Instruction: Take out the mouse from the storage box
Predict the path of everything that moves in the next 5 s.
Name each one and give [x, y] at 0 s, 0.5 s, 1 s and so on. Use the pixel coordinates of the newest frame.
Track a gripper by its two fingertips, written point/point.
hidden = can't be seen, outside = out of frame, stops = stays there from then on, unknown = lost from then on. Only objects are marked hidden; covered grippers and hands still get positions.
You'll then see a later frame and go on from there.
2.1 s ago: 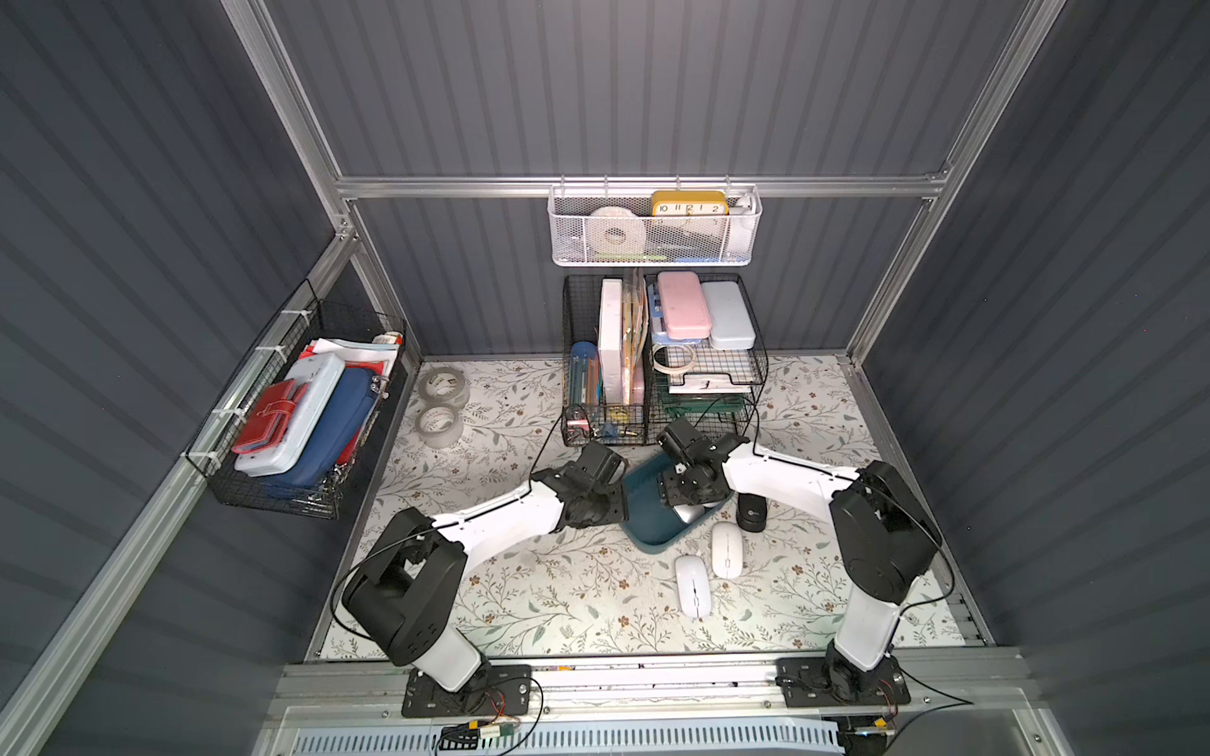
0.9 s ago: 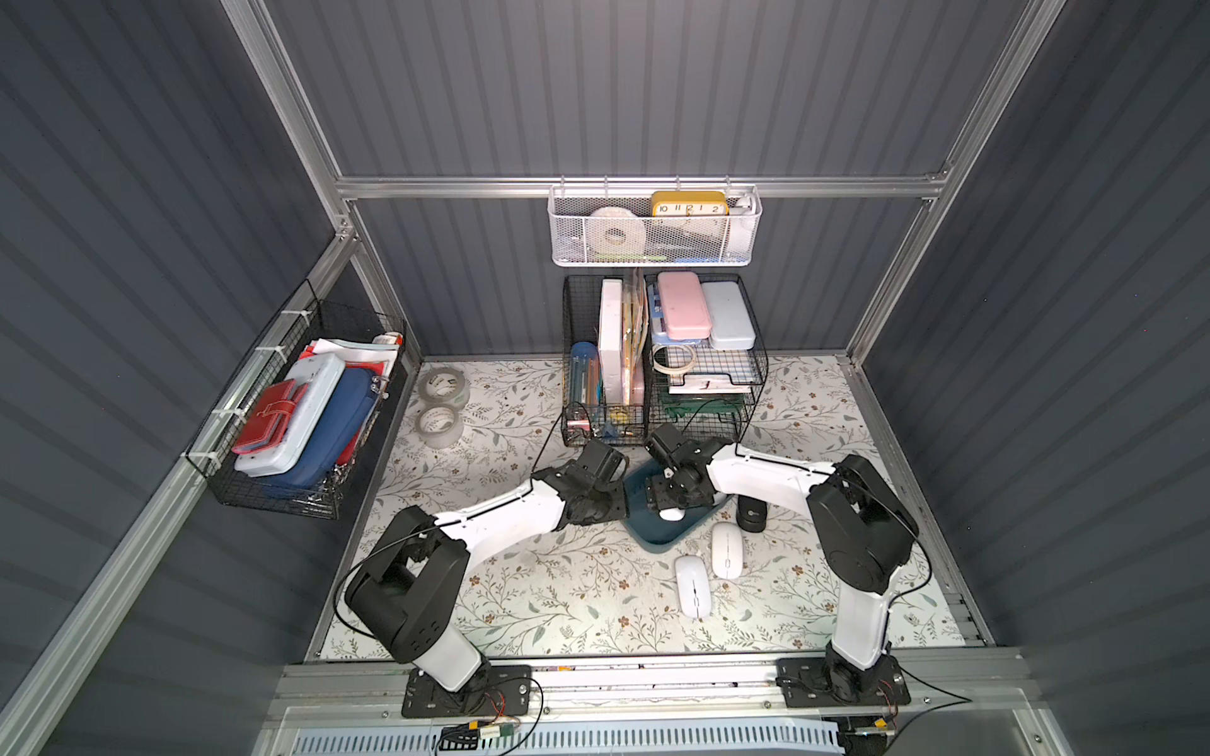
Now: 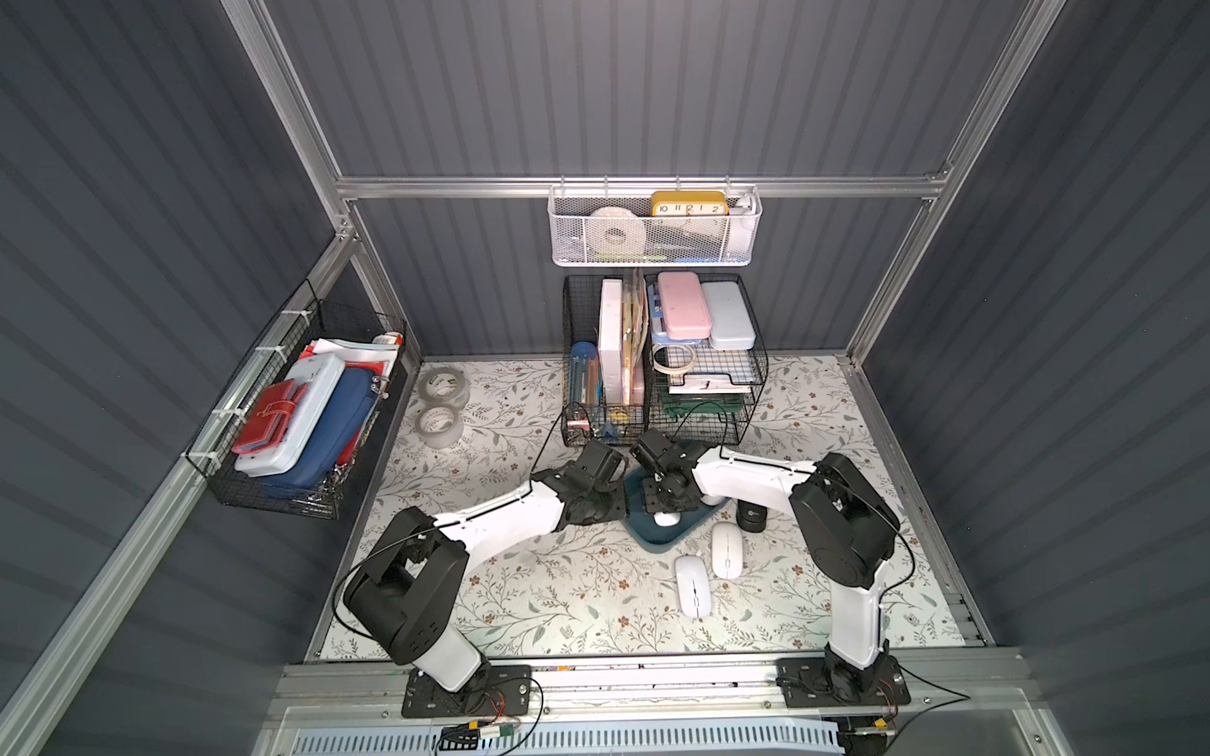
silver computer mouse: [664, 507] [656, 501] [603, 541] [582, 553] stops
white computer mouse: [705, 484] hidden [705, 484] [705, 484] [705, 484] hidden hidden [705, 484] [705, 484] [689, 484] [671, 486]
robot's left gripper: [606, 508]/[628, 505] [588, 493]/[613, 488] [493, 482]/[531, 469] [474, 494]/[514, 479] [474, 498]/[520, 481] [475, 499]/[526, 480] [545, 501]/[592, 489] [581, 512]/[625, 503] [591, 518]/[634, 509] stops
robot's right gripper: [648, 505]/[675, 503] [640, 497]/[668, 493] [586, 540]/[615, 529] [567, 562]/[594, 549] [563, 566]/[592, 551] [573, 553]/[610, 536] [658, 499]/[697, 491] [687, 489]/[725, 485] [681, 485]/[719, 480] [665, 483]/[700, 479] [654, 488]/[690, 483]

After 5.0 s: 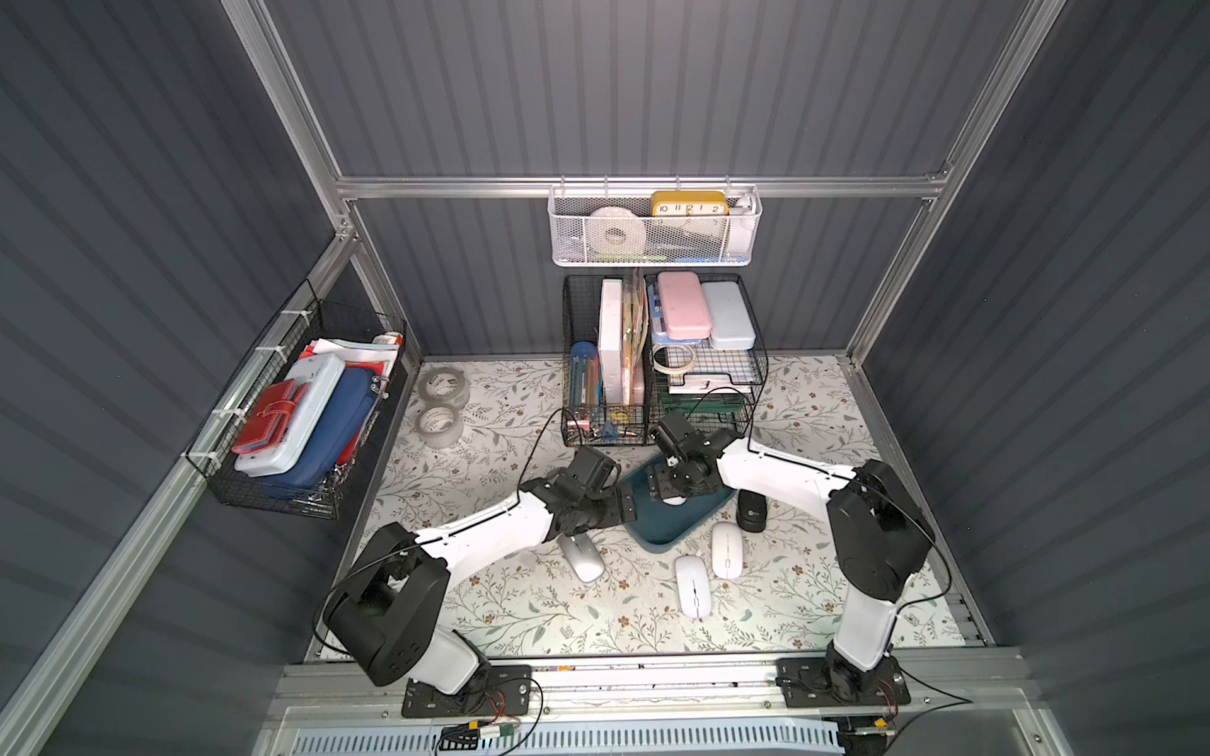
robot's left gripper: [592, 518]/[635, 508] [591, 518]/[633, 508] [590, 518]/[633, 508] [591, 517]/[633, 507] [590, 517]/[633, 506] [589, 517]/[632, 507] [587, 517]/[630, 507] [569, 507]/[614, 496] [514, 510]/[562, 491] stops
robot's right gripper: [653, 490]/[689, 485] [659, 490]/[697, 488] [649, 491]/[691, 490] [652, 486]/[690, 487] [662, 486]/[697, 487] [662, 485]/[694, 486] [664, 486]/[691, 485] [649, 499]/[678, 494] [628, 561]/[658, 549] [617, 596]/[645, 579] [612, 605]/[641, 587]

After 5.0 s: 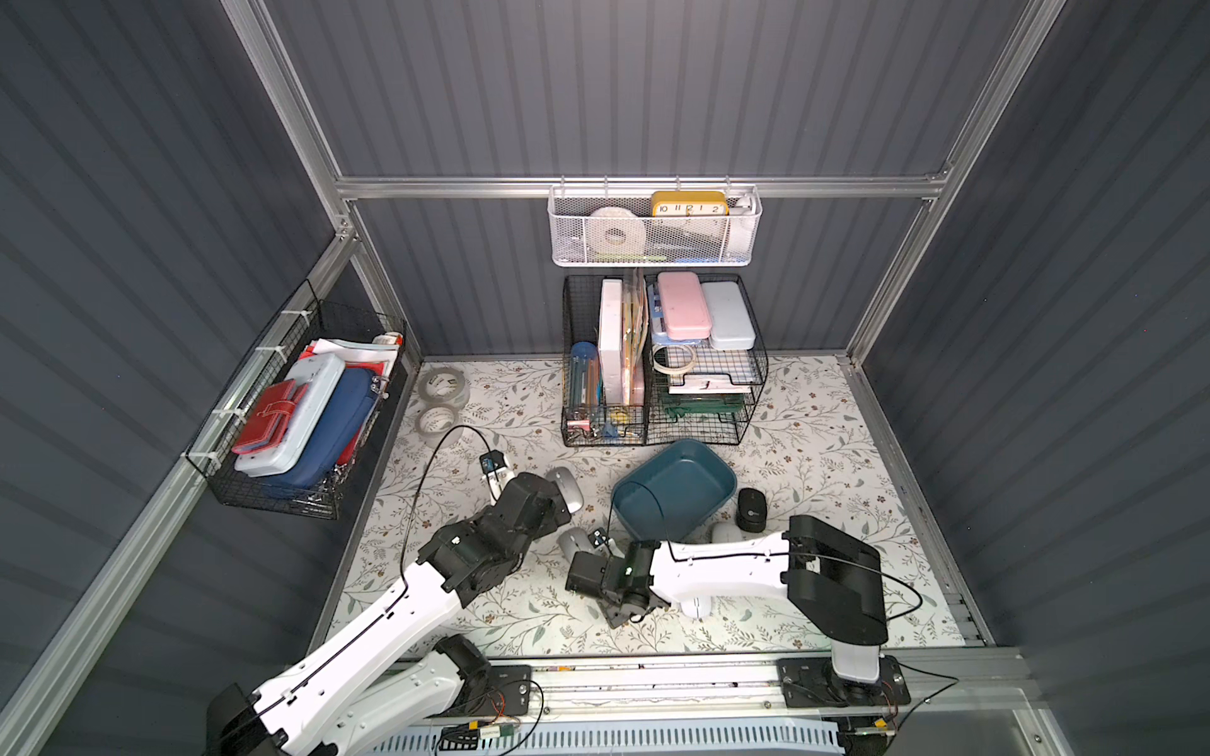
robot's left gripper: [506, 512]/[555, 491] [507, 510]/[556, 491] [504, 508]/[553, 489] [502, 494]/[554, 478] [501, 484]/[553, 475] [508, 444]/[557, 446] [464, 448]/[510, 444] [471, 464]/[515, 461] [470, 455]/[514, 451] stops
robot's right gripper: [612, 605]/[641, 587] [609, 607]/[643, 584] [611, 593]/[652, 568] [635, 536]/[684, 515] [695, 502]/[752, 498] [762, 482]/[822, 490] [798, 461]/[859, 475] [814, 447]/[872, 463] [827, 452]/[877, 471] [804, 444]/[853, 458] [794, 438]/[840, 448]

